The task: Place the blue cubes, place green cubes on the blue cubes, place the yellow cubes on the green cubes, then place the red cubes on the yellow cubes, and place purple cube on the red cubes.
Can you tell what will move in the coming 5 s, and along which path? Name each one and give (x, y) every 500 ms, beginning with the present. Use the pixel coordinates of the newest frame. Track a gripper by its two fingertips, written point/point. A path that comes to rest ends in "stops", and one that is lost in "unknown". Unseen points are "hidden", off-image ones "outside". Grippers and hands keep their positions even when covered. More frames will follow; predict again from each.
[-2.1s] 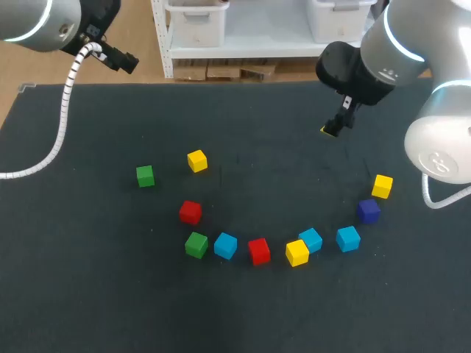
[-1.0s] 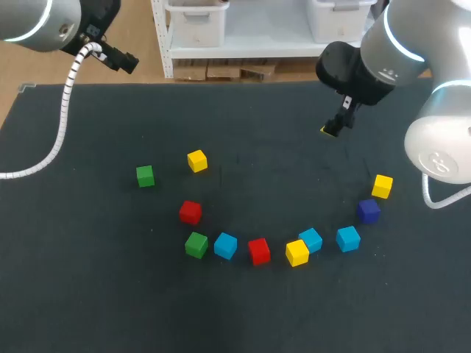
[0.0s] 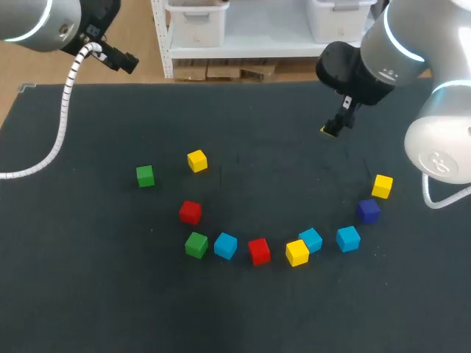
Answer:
light blue cube: (348, 239) (348, 239) (348, 239) (348, 239) (348, 239) (348, 239) (348, 239) (350, 242) (351, 236) (339, 205) (317, 166)
robot's right gripper: (328, 131)/(342, 94) (329, 132)/(342, 95) (324, 141)/(327, 101) (349, 162)/(337, 120) (357, 211)/(336, 172) (361, 235)/(342, 198) (364, 247)/(345, 211) (361, 258)/(342, 227) (356, 247)/(349, 235) (345, 208)/(339, 194) (320, 171)/(317, 158)

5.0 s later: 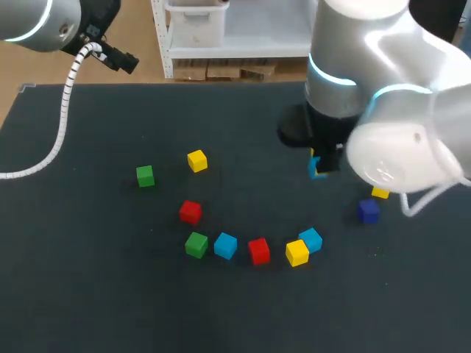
light blue cube: (318, 168) (311, 156) (308, 161) (305, 165) (305, 168) (305, 170) (305, 170) (305, 170) (305, 170) hidden hidden
robot's right gripper: (322, 174)/(319, 161) (308, 153)/(306, 141) (305, 162)/(303, 151) (305, 169)/(304, 158) (306, 172)/(305, 162) (305, 174)/(304, 163) (304, 174)/(302, 146) (318, 162)/(306, 128) (321, 187)/(302, 151) (326, 228)/(301, 192) (330, 249)/(303, 215)

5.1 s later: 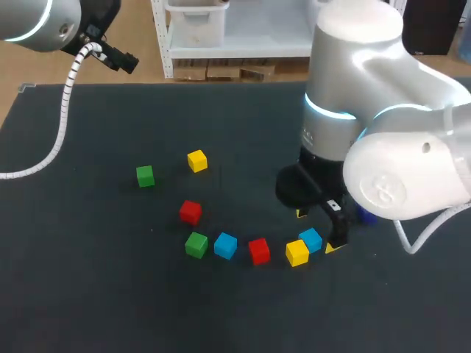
light blue cube: (311, 240) (307, 233) (303, 226) (294, 209) (281, 182) (282, 174) (284, 171) (286, 168) stops
robot's right gripper: (329, 249)/(303, 215) (323, 250)/(299, 221) (314, 239)/(305, 228) (303, 211)/(297, 200) (285, 187)/(283, 177) (286, 180)/(285, 169) (290, 176)/(289, 166) (291, 174)/(290, 164) stops

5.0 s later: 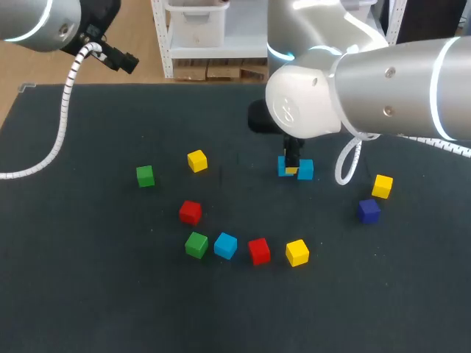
robot's right gripper: (291, 171)/(290, 161) (291, 174)/(290, 164) (289, 179)/(288, 156) (286, 176)/(284, 153) (286, 170)/(285, 160) (286, 171)/(285, 160) (284, 173)/(284, 163) (285, 172)/(284, 162) (285, 171)/(284, 161) (285, 177)/(283, 157) (285, 168)/(284, 138)

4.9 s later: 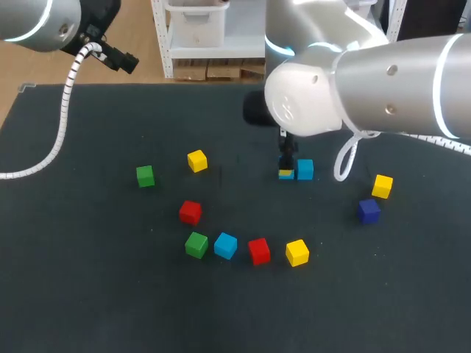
robot's right gripper: (285, 174)/(284, 145) (283, 162)/(279, 130) (298, 162)/(296, 128) (327, 134)/(330, 97) (338, 108)/(344, 70) (356, 98)/(361, 58) (356, 99)/(361, 59) (357, 85)/(375, 47) (386, 65)/(413, 31) (394, 63)/(423, 30) (391, 64)/(420, 31)

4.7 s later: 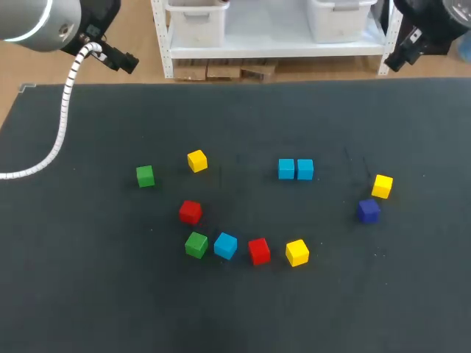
robot's left gripper: (92, 35)/(130, 63) (92, 35)/(130, 63) (92, 35)/(130, 64) (105, 47)/(133, 88) (133, 81)/(142, 130) (155, 122)/(143, 169) (180, 140)/(165, 186) (202, 154)/(191, 197) (207, 149)/(197, 191) (212, 160)/(200, 202) (241, 190)/(225, 228)

